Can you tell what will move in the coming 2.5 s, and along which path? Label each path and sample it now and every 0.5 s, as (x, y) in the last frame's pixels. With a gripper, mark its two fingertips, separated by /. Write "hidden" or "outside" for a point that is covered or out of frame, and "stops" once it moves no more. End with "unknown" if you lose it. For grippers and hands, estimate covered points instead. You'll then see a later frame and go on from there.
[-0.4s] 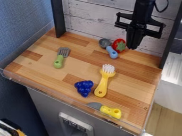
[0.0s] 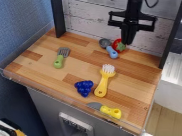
gray scoop with blue handle: (108, 48) (108, 48) (108, 48) (108, 48) (105, 48) (102, 48)
black robot gripper: (124, 43)/(129, 44) (118, 42)/(122, 41) (115, 43)/(119, 42) (116, 48)/(120, 47) (117, 54)/(123, 53) (118, 62)/(126, 58)

